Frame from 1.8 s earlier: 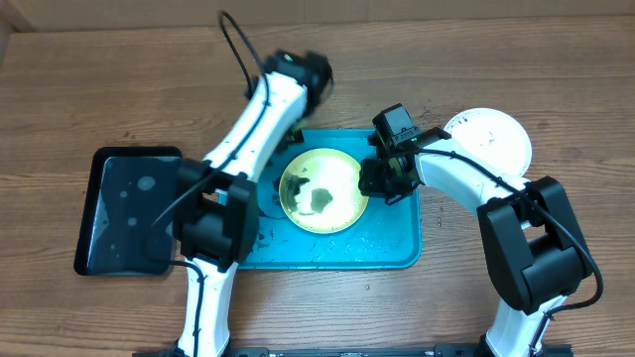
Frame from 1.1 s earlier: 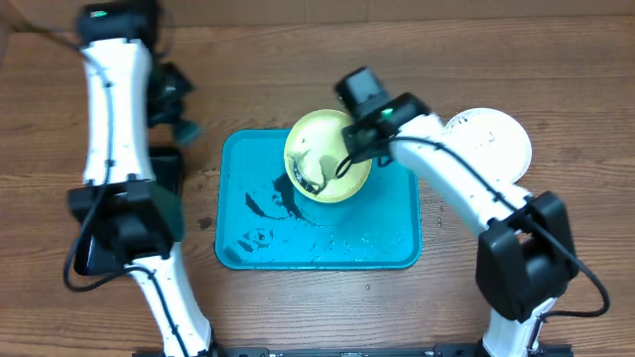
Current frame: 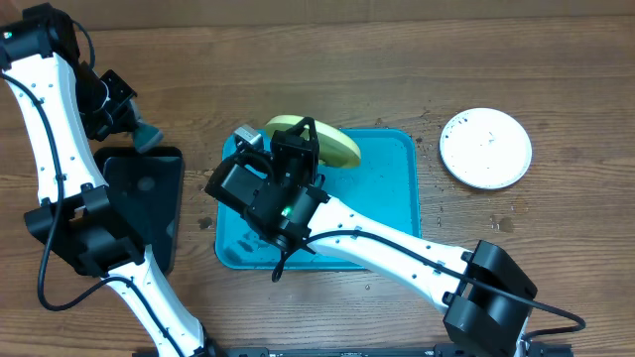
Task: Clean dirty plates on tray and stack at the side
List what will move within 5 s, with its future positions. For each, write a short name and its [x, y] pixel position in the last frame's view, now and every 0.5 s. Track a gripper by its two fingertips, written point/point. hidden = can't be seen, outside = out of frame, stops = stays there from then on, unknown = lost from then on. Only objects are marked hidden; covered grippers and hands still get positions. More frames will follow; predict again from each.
yellow plate: [314, 142] [306, 153] [307, 159] [308, 166] [357, 119] [464, 104] [487, 133] [486, 146] stops
green sponge: [144, 133] [146, 132] [147, 131] [148, 131] [149, 131] [149, 131] [152, 130] [154, 130] [143, 165] [139, 197] [139, 207]
robot's left gripper: [136, 127]/[136, 127] [137, 127]/[138, 127] [138, 127]/[138, 126] [140, 126]/[140, 125] [141, 125]/[141, 125] [141, 125]/[141, 125] [144, 124]/[144, 124] [146, 124]/[146, 124] [138, 160]/[138, 160] [121, 198]/[121, 198] [126, 219]/[156, 183]
robot's right gripper: [315, 125]/[315, 125] [310, 133]/[310, 133] [306, 133]/[306, 133] [318, 153]/[318, 153] [366, 114]/[366, 114] [530, 110]/[530, 110] [528, 163]/[528, 163] [492, 146]/[527, 175] [464, 121]/[500, 141] stops

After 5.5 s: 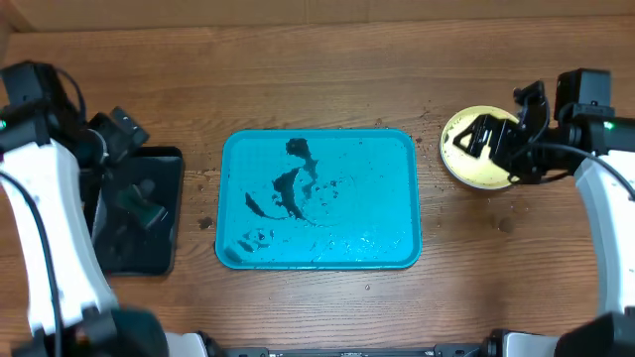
robot's left gripper: [104, 179]/[143, 139] [172, 209]/[218, 178] [178, 218]/[221, 187] [181, 220]/[224, 190] stops
robot's right gripper: [454, 147]/[494, 163] [451, 180]/[501, 181] [456, 183]/[508, 182] [454, 210]/[506, 212] [464, 197]/[519, 192] [462, 210]/[517, 196] [450, 209]/[503, 193] [451, 206]/[502, 193] [461, 203]/[513, 198] [469, 201]/[522, 200] [469, 200]/[522, 200]

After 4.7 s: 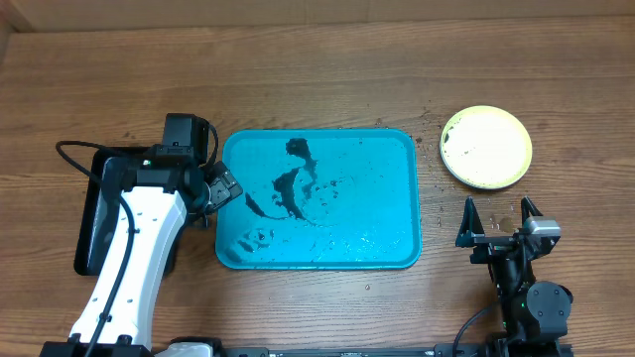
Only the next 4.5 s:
robot's left gripper: [181, 222]/[224, 191] [181, 222]/[224, 192] [180, 203]/[227, 183] [188, 207]/[237, 202] [183, 204]/[234, 201] [176, 210]/[228, 208] stops

